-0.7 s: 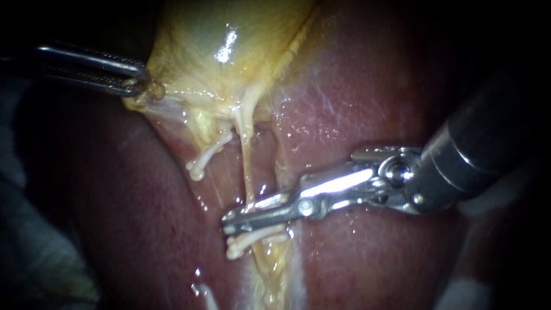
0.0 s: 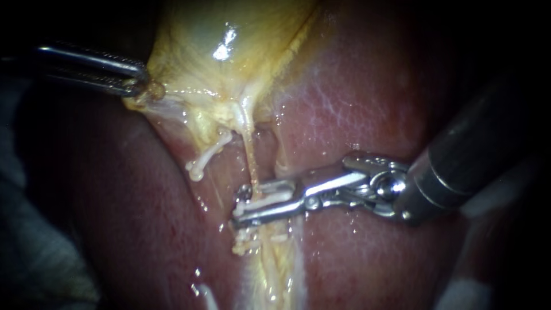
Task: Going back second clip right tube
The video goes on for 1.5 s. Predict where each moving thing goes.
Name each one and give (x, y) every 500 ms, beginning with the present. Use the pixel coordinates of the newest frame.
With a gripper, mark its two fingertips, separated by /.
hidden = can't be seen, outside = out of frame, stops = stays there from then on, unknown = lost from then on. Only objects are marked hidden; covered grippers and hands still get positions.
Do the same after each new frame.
yellow-green gallbladder: (224, 60) (224, 60) (226, 62) (242, 65)
left gripper: (150, 78)/(142, 91) (150, 78)/(142, 91) (152, 80)/(144, 93) (178, 91)/(170, 105)
right gripper: (238, 193)/(234, 223) (263, 176)/(253, 214) (309, 164)/(309, 216) (332, 156)/(332, 211)

